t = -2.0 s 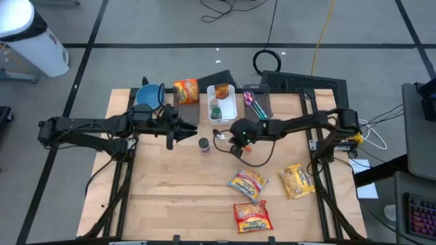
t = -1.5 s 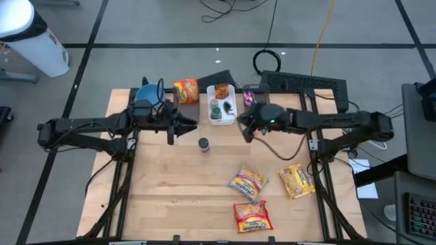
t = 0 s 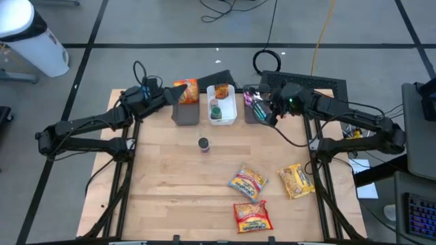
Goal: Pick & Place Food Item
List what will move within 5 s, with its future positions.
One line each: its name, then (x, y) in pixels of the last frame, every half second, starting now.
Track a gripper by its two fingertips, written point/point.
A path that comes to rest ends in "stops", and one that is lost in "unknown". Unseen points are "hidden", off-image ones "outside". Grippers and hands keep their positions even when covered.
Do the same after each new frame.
metal spoon with orange handle: (265, 103) (266, 101) (263, 101) (260, 100) (258, 100) (259, 101) (257, 104) stops
robot's left gripper: (186, 85)/(188, 85) (188, 87)/(189, 88) (191, 96)/(193, 98) (193, 100)/(194, 103) stops
robot's right gripper: (265, 102)/(265, 102) (266, 100)/(266, 100) (257, 99)/(257, 99) (255, 94)/(255, 94) (256, 96)/(256, 95) (257, 100)/(258, 100) (255, 105)/(255, 105) (251, 108)/(251, 107) (252, 106)/(252, 106) (252, 106)/(253, 106) (249, 105)/(252, 104)

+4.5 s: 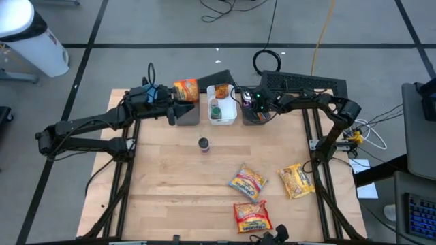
robot's left gripper: (194, 103)/(195, 106) (194, 103)/(195, 106) (193, 102)/(194, 106) (183, 94)/(183, 98) (184, 103)/(182, 108) (184, 115)/(181, 119) (194, 147)/(191, 150) (201, 167)/(198, 171) (195, 181)/(190, 186) (194, 186)/(188, 190) (196, 182)/(191, 186)
robot's right gripper: (252, 106)/(253, 106) (249, 105)/(252, 104) (247, 95)/(253, 92) (242, 92)/(242, 86) (228, 131)/(229, 122) (241, 170)/(240, 157) (269, 205)/(266, 193) (272, 216)/(273, 209) (261, 211)/(265, 207) (265, 217)/(269, 213) (264, 212)/(269, 208)

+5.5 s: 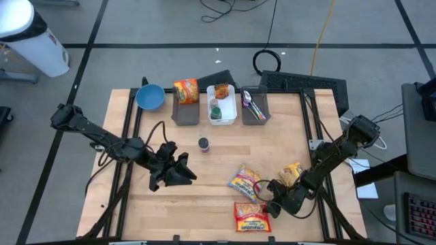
red ramen packet: (252, 217) (251, 217) (249, 219) (244, 209) (237, 194) (234, 187) (232, 180) stops
robot's left gripper: (197, 180)/(192, 184) (197, 180)/(192, 184) (197, 180)/(192, 184) (199, 178)/(194, 182) (203, 171)/(200, 175) (204, 166)/(202, 171) (212, 158)/(210, 165) (227, 168)/(224, 175) stops
robot's right gripper: (264, 211)/(268, 207) (262, 209)/(264, 207) (259, 209)/(259, 209) (250, 203)/(250, 203) (240, 188)/(240, 188) (237, 183)/(237, 183) (233, 175)/(233, 175) stops

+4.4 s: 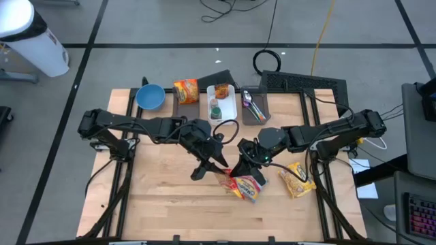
red ramen packet: (230, 182) (229, 182) (229, 182) (229, 182) (231, 182) (218, 171) (220, 163) (219, 149) (217, 138) (219, 138) (222, 133)
robot's left gripper: (228, 167)/(225, 174) (228, 167)/(225, 174) (227, 171)/(227, 172) (227, 173)/(227, 173) (227, 173)/(227, 173) (224, 167)/(224, 167) (220, 153)/(220, 153) (217, 136)/(217, 136) (218, 131)/(218, 131) (219, 129)/(219, 129) (221, 124)/(221, 124)
robot's right gripper: (230, 176)/(230, 176) (230, 176)/(230, 176) (230, 176)/(230, 176) (229, 176)/(229, 176) (230, 178)/(228, 173) (229, 170)/(227, 162) (231, 154)/(230, 144) (228, 147)/(227, 136) (227, 145)/(229, 134) (237, 134)/(240, 123) (236, 138)/(239, 127)

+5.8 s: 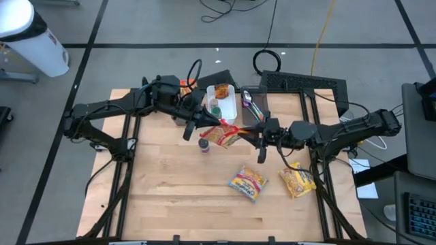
red ramen packet: (223, 134) (223, 135) (225, 138) (231, 147) (235, 156) (241, 163) (241, 157) stops
robot's left gripper: (221, 124)/(221, 124) (220, 125)/(220, 125) (220, 123)/(220, 124) (221, 116)/(219, 123) (228, 123)/(227, 130) (241, 144)/(240, 150) (239, 146)/(239, 153) (241, 147)/(242, 153) (244, 147)/(244, 151) stops
robot's right gripper: (238, 133)/(239, 130) (238, 133)/(238, 133) (238, 136)/(238, 136) (238, 140)/(238, 140) (243, 150)/(243, 150) (248, 155)/(248, 155) stops

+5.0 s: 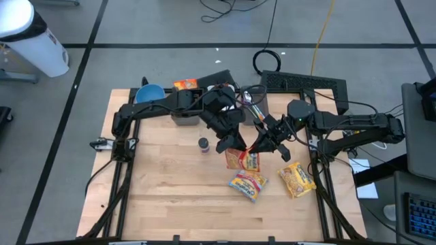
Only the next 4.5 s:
red ramen packet: (243, 159) (243, 159) (243, 159) (243, 159) (242, 155) (231, 142) (214, 123) (200, 103) (187, 82) (180, 89)
robot's left gripper: (245, 147)/(245, 150) (243, 149)/(243, 152) (242, 149)/(242, 152) (244, 150)/(244, 150) (244, 150)/(244, 150) (236, 142)/(236, 142) (213, 117)/(213, 117) (193, 91)/(193, 91) (180, 74)/(180, 74) (180, 84)/(180, 84)
robot's right gripper: (249, 152)/(249, 152) (249, 151)/(249, 151) (249, 151)/(249, 151) (249, 151)/(249, 151) (251, 152)/(248, 149) (253, 139)/(247, 132) (250, 115)/(248, 107) (249, 98)/(251, 92) (238, 97)/(242, 92) (237, 96)/(241, 90)

